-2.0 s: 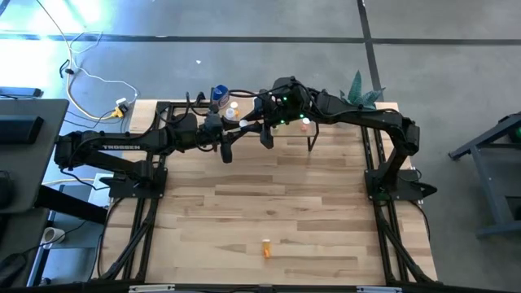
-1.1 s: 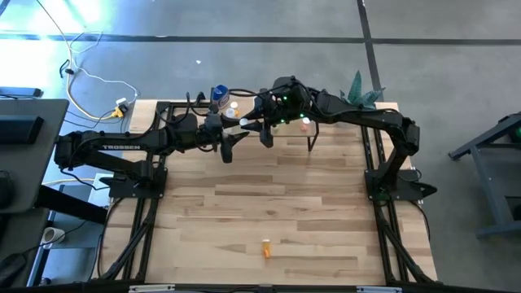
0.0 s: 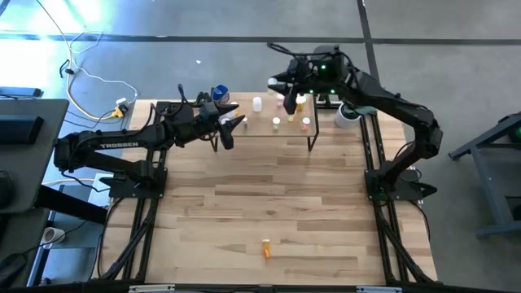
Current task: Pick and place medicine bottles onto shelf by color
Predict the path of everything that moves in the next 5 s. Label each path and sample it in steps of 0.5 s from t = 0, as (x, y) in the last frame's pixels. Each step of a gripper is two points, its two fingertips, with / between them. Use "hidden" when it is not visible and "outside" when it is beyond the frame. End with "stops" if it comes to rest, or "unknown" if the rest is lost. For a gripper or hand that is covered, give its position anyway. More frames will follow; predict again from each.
yellow bottle with white cap: (273, 85) (268, 98) (262, 116) (260, 121) (260, 126) stops
robot's left gripper: (239, 106)/(245, 115) (239, 106)/(245, 116) (239, 106)/(245, 115) (239, 106)/(245, 115) (239, 106)/(245, 115) (228, 98)/(234, 107) stops
robot's right gripper: (268, 86)/(270, 81) (263, 99)/(266, 94) (258, 116)/(260, 110) (255, 119)/(259, 114) (255, 116)/(259, 111) (254, 128)/(258, 123) (253, 132)/(258, 129) (252, 132)/(257, 128) (254, 126)/(258, 122) stops

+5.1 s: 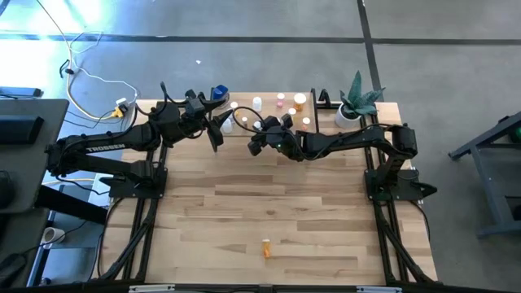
robot's left gripper: (226, 100)/(233, 109) (226, 100)/(233, 109) (226, 100)/(233, 109) (226, 100)/(233, 109) (225, 102)/(231, 111) (214, 112)/(219, 120) (217, 131)/(221, 139) (217, 146)/(219, 154) (216, 150)/(218, 158) stops
robot's right gripper: (253, 126)/(258, 122) (254, 125)/(259, 121) (253, 125)/(260, 120) (250, 122)/(258, 116) (247, 115)/(254, 109) (246, 124)/(255, 118) (249, 170)/(257, 166) (254, 215)/(263, 211) (259, 242)/(268, 239) (263, 249)/(271, 246) (265, 250)/(272, 248)

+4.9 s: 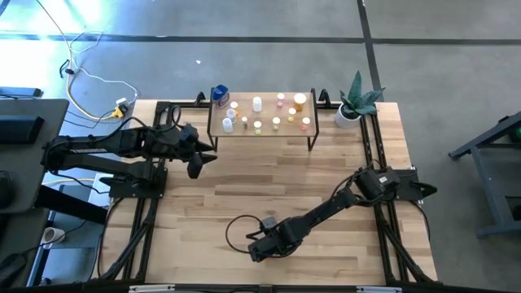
orange bottle with white cap: hidden hidden hidden (218, 199) hidden hidden hidden hidden hidden hidden (214, 164)
robot's left gripper: (214, 149)/(217, 157) (212, 152)/(215, 160) (204, 157)/(206, 166) (200, 169)/(200, 177) (203, 170)/(201, 181) (210, 174)/(205, 187) (214, 176)/(211, 188) (216, 176)/(214, 185) (216, 178)/(215, 183) (216, 176)/(215, 182) (213, 166)/(212, 172)
robot's right gripper: (265, 251)/(272, 248) (265, 249)/(269, 247) (242, 229)/(245, 226) (223, 212)/(225, 208) (219, 199)/(221, 195) (218, 191)/(220, 187) (215, 186)/(217, 182) (215, 185)/(217, 181) (215, 185)/(217, 181) (214, 184)/(217, 177) (220, 172)/(224, 163)

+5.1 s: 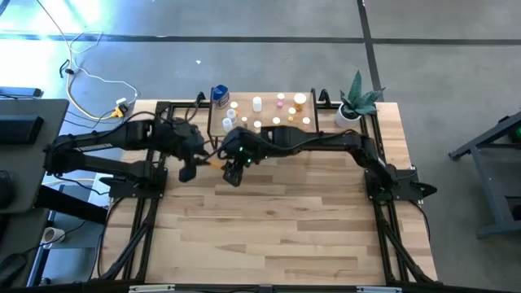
orange bottle with white cap: (214, 164) (201, 125) (207, 112) hidden hidden hidden hidden hidden hidden hidden (215, 119)
robot's left gripper: (211, 159)/(211, 165) (199, 122)/(200, 128) (202, 106)/(204, 112) (210, 111)/(212, 117) (214, 115)/(215, 120) (214, 115)/(216, 121) (215, 114)/(216, 121) (215, 105)/(217, 114) (208, 102)/(211, 111) (205, 136)/(206, 144) (205, 158)/(204, 167)
robot's right gripper: (222, 168)/(226, 159) (230, 144)/(235, 135) (237, 131)/(242, 123) (246, 116)/(251, 108) (250, 108)/(255, 100) (251, 107)/(256, 99) (251, 106)/(256, 98) (251, 106)/(256, 98) (250, 109)/(255, 101) (237, 116)/(242, 107) (235, 125)/(240, 117)

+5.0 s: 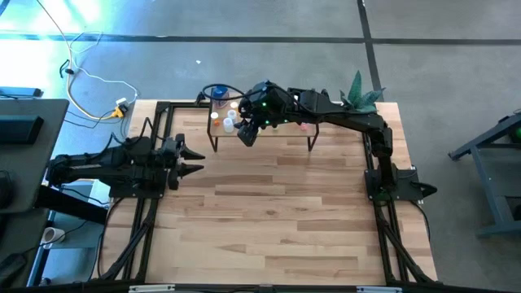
robot's right gripper: (235, 125)/(240, 117) (252, 114)/(257, 105) (312, 107)/(317, 97) (331, 135)/(335, 127) (324, 153)/(324, 146) (323, 161)/(324, 155) stops

